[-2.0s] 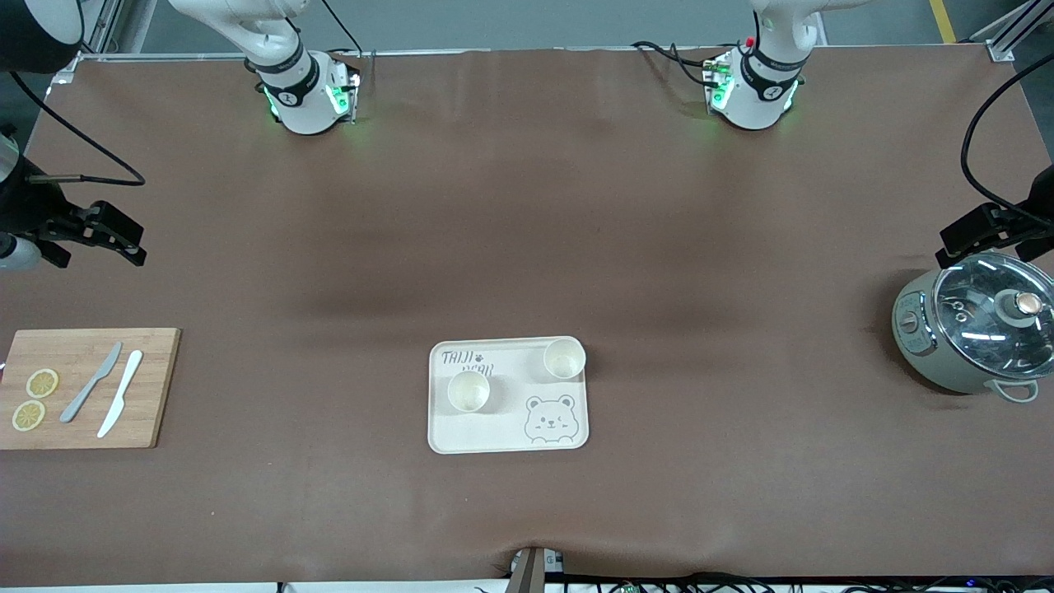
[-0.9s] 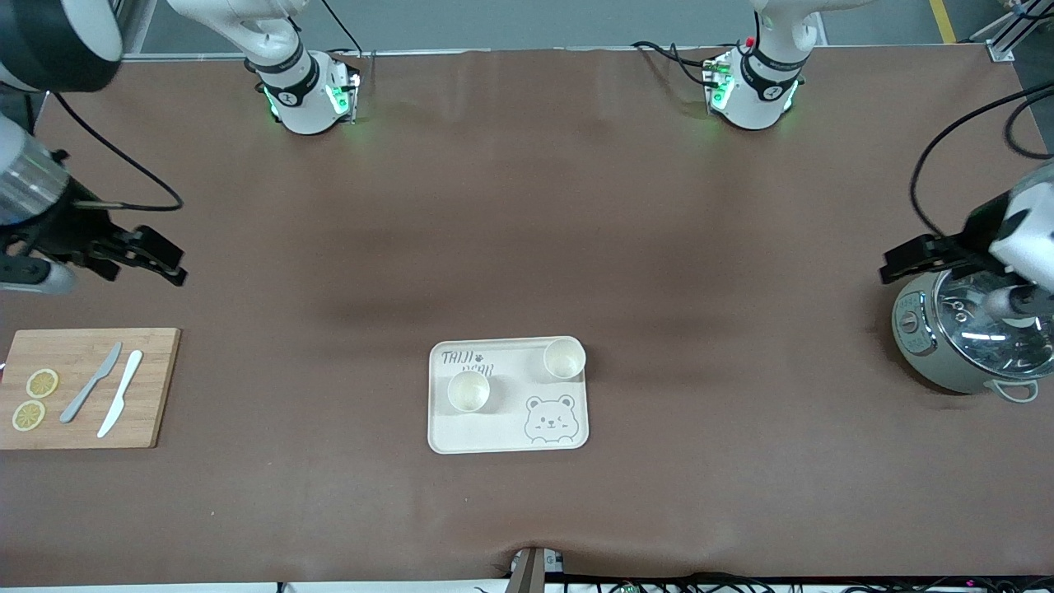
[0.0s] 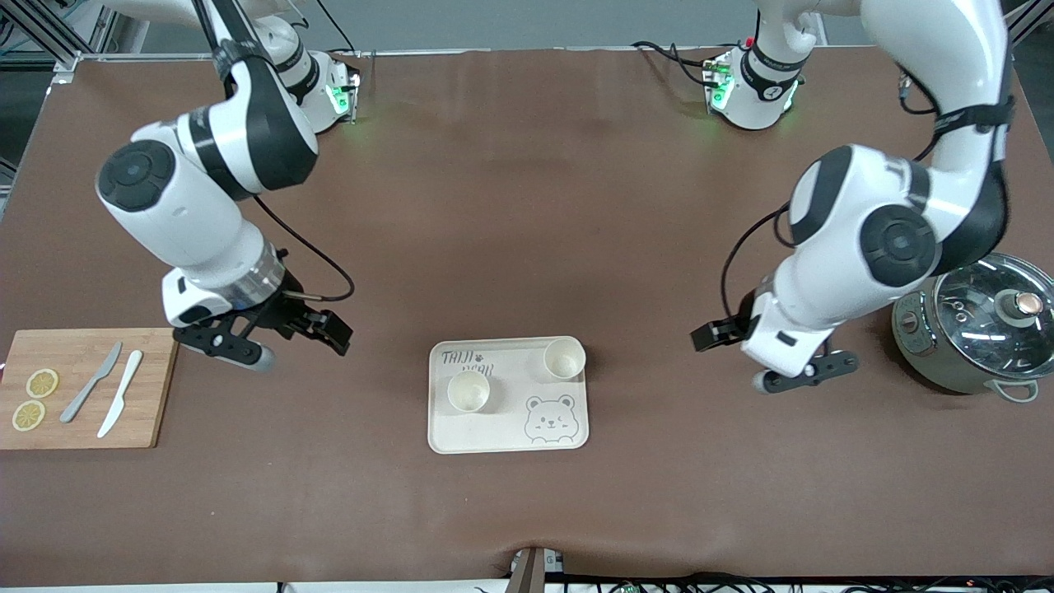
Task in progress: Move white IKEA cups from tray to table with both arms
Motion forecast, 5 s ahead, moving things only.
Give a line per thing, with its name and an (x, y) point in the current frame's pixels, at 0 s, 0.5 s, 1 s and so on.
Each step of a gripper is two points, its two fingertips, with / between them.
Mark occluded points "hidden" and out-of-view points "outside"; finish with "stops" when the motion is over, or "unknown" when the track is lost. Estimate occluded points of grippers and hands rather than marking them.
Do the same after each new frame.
white cup: (469, 392) (469, 392) (469, 392) (469, 392) (469, 392) (469, 392) (469, 392) (469, 392) (468, 391) (467, 391) (443, 392)
white cup: (563, 359) (563, 359) (563, 359) (563, 359) (563, 359) (563, 359) (567, 364) (573, 376) (622, 395) (670, 413) (723, 426)
robot's left gripper: (701, 345)/(753, 332) (629, 364)/(676, 348) (591, 370)/(635, 355) (569, 359)/(612, 347) (565, 357)/(607, 344) (575, 361)/(589, 356) (581, 360)/(582, 359) (587, 371)/(588, 370) (623, 395)/(625, 394) (678, 413)/(679, 412) (737, 422)/(738, 421)
robot's right gripper: (294, 335)/(344, 350) (353, 365)/(399, 381) (373, 388)/(418, 404) (386, 398)/(429, 413) (407, 390)/(451, 403) (421, 384)/(465, 394) (428, 379)/(471, 388) (434, 379)/(476, 388) (444, 387)/(464, 392) (454, 390)/(455, 391) (436, 390)/(438, 391)

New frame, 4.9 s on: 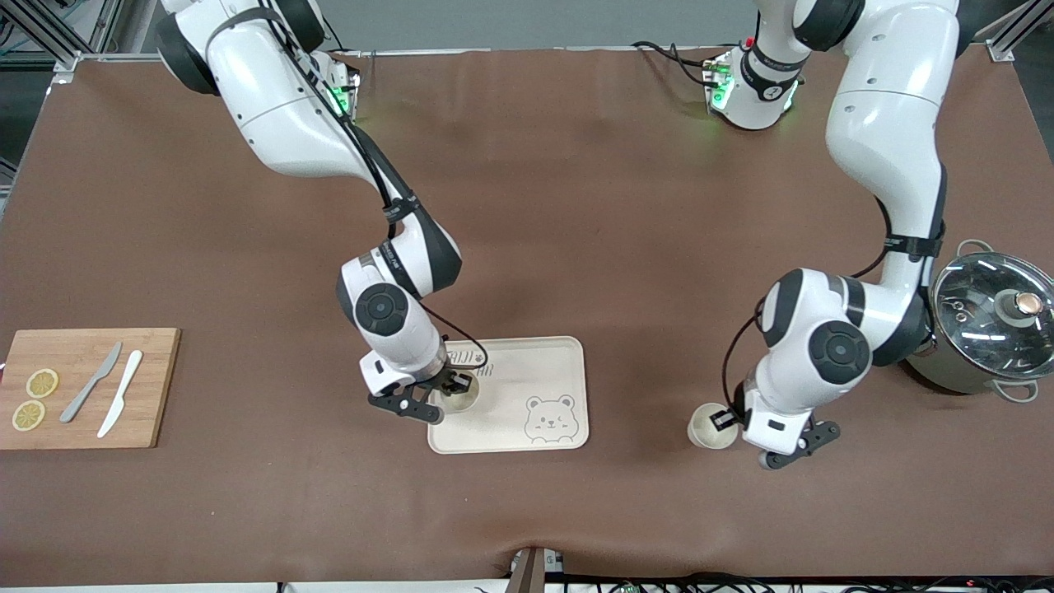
white cup: (458, 390) (382, 399) (309, 397) (244, 397) (231, 400) (241, 404) (250, 406) stops
white cup: (713, 425) (761, 432) (799, 428) stops
robot's left gripper: (727, 420)/(729, 419) (776, 427)/(778, 426) (816, 424)/(818, 423) (810, 420)/(811, 419) (802, 426)/(822, 416) (813, 438)/(849, 420) (832, 418)/(878, 399) (859, 348)/(916, 335) (906, 285)/(973, 275) (928, 228)/(1004, 221) (921, 229)/(996, 223)
robot's right gripper: (446, 390)/(448, 390) (368, 398)/(369, 398) (296, 399)/(298, 399) (228, 405)/(230, 405) (217, 411)/(218, 410) (227, 414)/(228, 413) (241, 417)/(242, 416) (243, 417)/(244, 416) (237, 420)/(248, 417) (209, 431)/(252, 418) (176, 421)/(225, 407)

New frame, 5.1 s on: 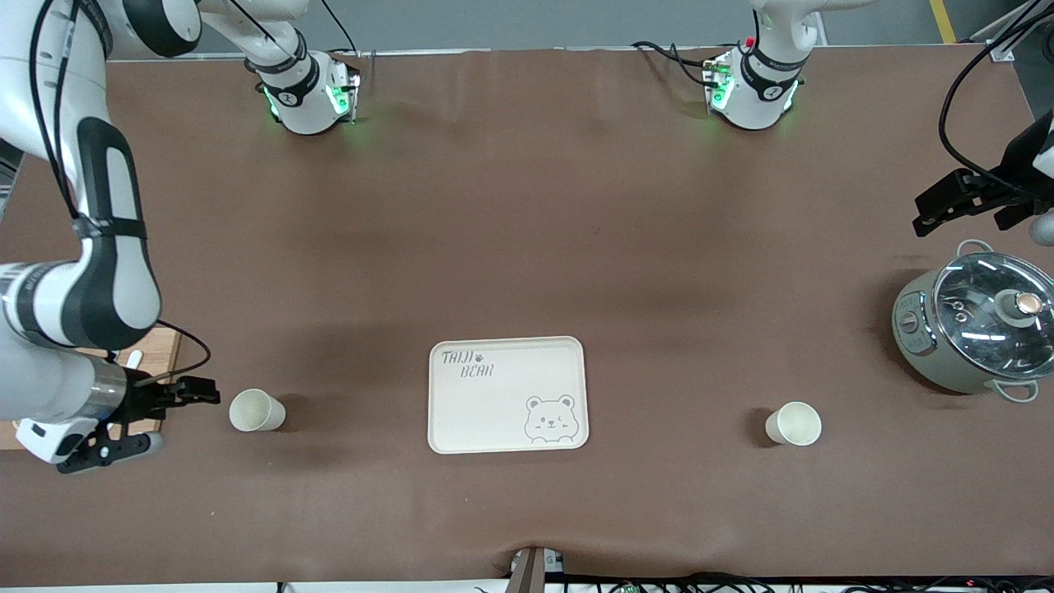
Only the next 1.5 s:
robot's right gripper: (167, 413)/(217, 399) (101, 322)/(161, 312) (57, 158)/(132, 155) (50, 175)/(123, 175)

